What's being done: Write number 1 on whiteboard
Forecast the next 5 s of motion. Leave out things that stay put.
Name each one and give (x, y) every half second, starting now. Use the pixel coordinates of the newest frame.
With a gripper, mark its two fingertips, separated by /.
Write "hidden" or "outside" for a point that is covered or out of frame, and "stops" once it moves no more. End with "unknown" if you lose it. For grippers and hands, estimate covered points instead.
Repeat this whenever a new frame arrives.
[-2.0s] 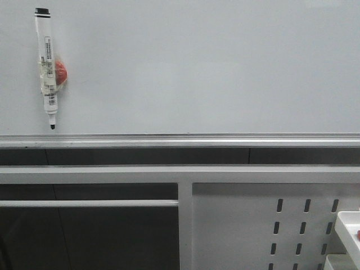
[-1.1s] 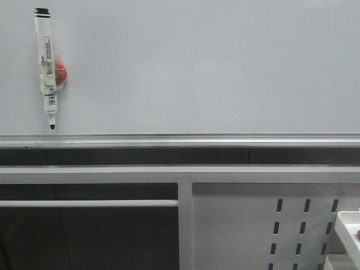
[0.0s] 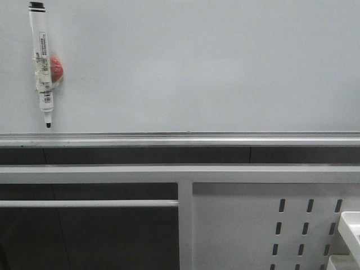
white marker with red magnet: (43, 64) (43, 64) (43, 64) (43, 64) (43, 64) (40, 64) (39, 65) (52, 66) (73, 67) (133, 57) (185, 64)
left gripper: outside outside outside (15, 72)/(1, 69) (42, 92)/(17, 82) (78, 75)/(47, 65) (74, 71)/(43, 64) (82, 73)/(55, 66) (93, 86)/(73, 76) (142, 87)/(128, 75) (187, 102)/(173, 86)

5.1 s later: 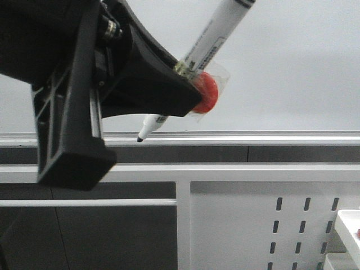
white marker with red magnet: (194, 66) (199, 49) (197, 49) (186, 47) hidden hidden hidden (199, 0) (211, 0) (218, 0) (224, 6)
left gripper: (194, 106)/(180, 89) (201, 89)/(186, 72) (200, 89)/(184, 71) (193, 84)/(175, 67) outside outside outside outside outside outside outside
right gripper: outside (206, 5)/(226, 0) (213, 3)/(231, 0) outside outside outside outside outside outside outside outside

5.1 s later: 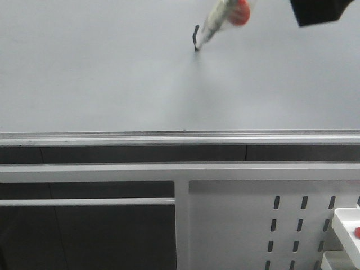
white marker with red magnet: (225, 8) (231, 74) (163, 60) (77, 27) (8, 0) hidden hidden hidden hidden hidden (25, 4)

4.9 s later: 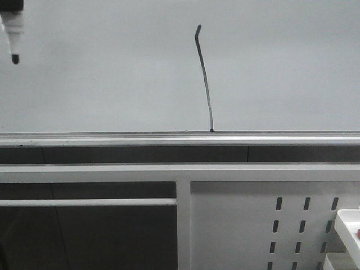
white marker with red magnet: (10, 0) (84, 22) (108, 0) (110, 0) (110, 0) (110, 2) (100, 1) (76, 2) (105, 5) stops
left gripper: (22, 2)/(8, 0) (86, 68)/(75, 60) (117, 8)/(106, 3) (121, 11)/(108, 6) (121, 11)/(108, 6) (116, 32)/(103, 24) (107, 26)/(94, 19) (85, 30)/(71, 23) (117, 38)/(102, 34) (118, 34)/(103, 30) (116, 35)/(102, 31)

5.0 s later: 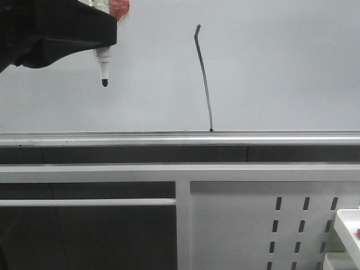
white marker with red magnet: (101, 2) (110, 17) (118, 20) (136, 30) (143, 27) (140, 42) (133, 64) (136, 61) (140, 49) (137, 48) (135, 47)
left gripper: (115, 31)/(100, 28) (123, 51)/(109, 47) (136, 52)/(117, 49) (164, 59)/(135, 56) (174, 50)/(145, 48) (173, 55)/(147, 63) (169, 66)/(145, 86) (171, 55)/(149, 84) (174, 38)/(154, 73) (167, 35)/(150, 73) (164, 34)/(147, 72)

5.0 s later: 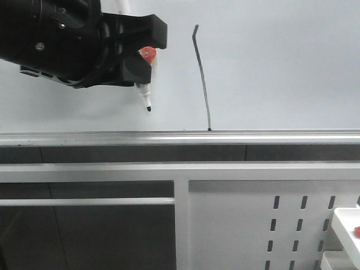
left gripper: (164, 34)/(147, 72) (116, 18)/(96, 39) (68, 3)/(46, 7) outside outside outside outside outside outside outside outside

